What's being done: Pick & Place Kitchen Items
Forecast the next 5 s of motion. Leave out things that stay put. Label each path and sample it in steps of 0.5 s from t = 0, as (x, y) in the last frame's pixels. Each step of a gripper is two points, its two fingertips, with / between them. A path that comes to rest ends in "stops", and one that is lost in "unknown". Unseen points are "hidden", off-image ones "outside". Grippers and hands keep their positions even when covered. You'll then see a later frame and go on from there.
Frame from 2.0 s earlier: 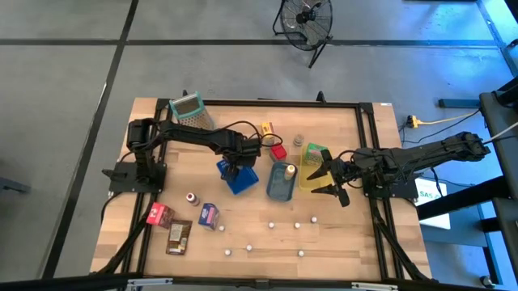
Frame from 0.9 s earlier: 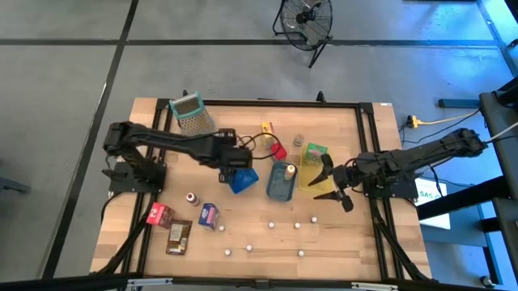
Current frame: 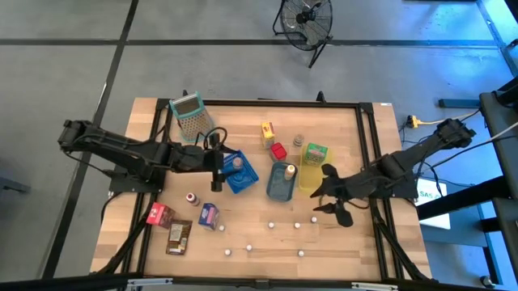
robot's left gripper: (240, 154)/(240, 170) (240, 159)/(239, 175) (242, 161)/(242, 178) (242, 161)/(242, 178) (243, 164)/(242, 181) (242, 168)/(241, 185) (242, 171)/(240, 188) (242, 171)/(240, 188) (242, 172)/(239, 189) stops
robot's right gripper: (313, 210)/(311, 198) (317, 217)/(317, 206) (317, 220)/(318, 209) (315, 225)/(315, 214) (313, 227)/(313, 216) (313, 226)/(313, 218) (313, 225)/(313, 221) (315, 221)/(316, 218) (299, 202)/(299, 198) (287, 199)/(286, 195) (285, 193)/(283, 190)

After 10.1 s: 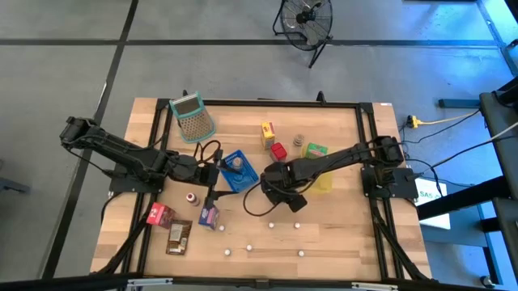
robot's left gripper: (242, 175)/(239, 192) (242, 175)/(239, 192) (242, 175)/(239, 192) (241, 175)/(239, 192) (236, 165)/(236, 183) (230, 162)/(230, 179) (221, 155)/(223, 171) (220, 156)/(222, 172) (220, 158)/(222, 174) stops
robot's right gripper: (283, 196)/(277, 187) (284, 193)/(278, 184) (287, 187)/(282, 178) (285, 181)/(282, 172) (285, 144)/(288, 135) (274, 123)/(282, 115) (263, 122)/(271, 117) (261, 126)/(270, 118) (258, 129)/(272, 116) (259, 128)/(273, 117) (253, 140)/(264, 127)

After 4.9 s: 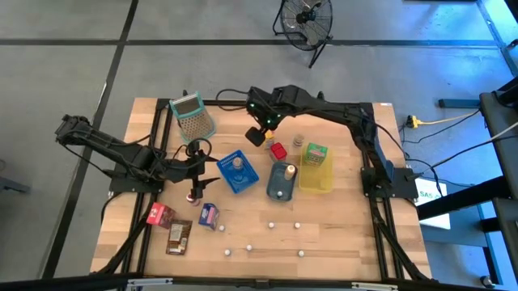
robot's right gripper: (253, 139)/(265, 126) (259, 124)/(273, 111) (257, 125)/(271, 112) (259, 131)/(272, 119) (259, 134)/(273, 123) (260, 134)/(274, 123) (261, 134)/(274, 124) (262, 133)/(273, 125) (263, 136)/(273, 129) stops

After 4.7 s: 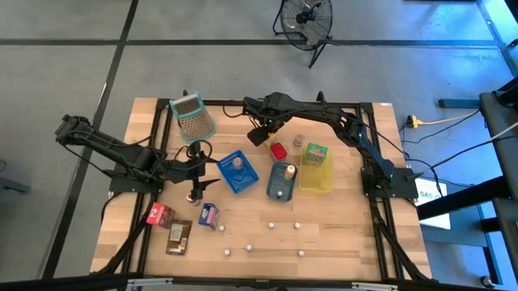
small yellow carton: (270, 136) (268, 134) (266, 131) (265, 129) (274, 148) (290, 157) (316, 162) (325, 165) (320, 165) (317, 165) (314, 164)
robot's right gripper: (265, 136)/(272, 130) (266, 136)/(272, 131) (267, 133)/(271, 127) (268, 133)/(272, 125) (277, 150)/(280, 140) (291, 163)/(292, 152) (327, 164)/(329, 154) (325, 169)/(326, 160) (319, 168)/(321, 159) stops

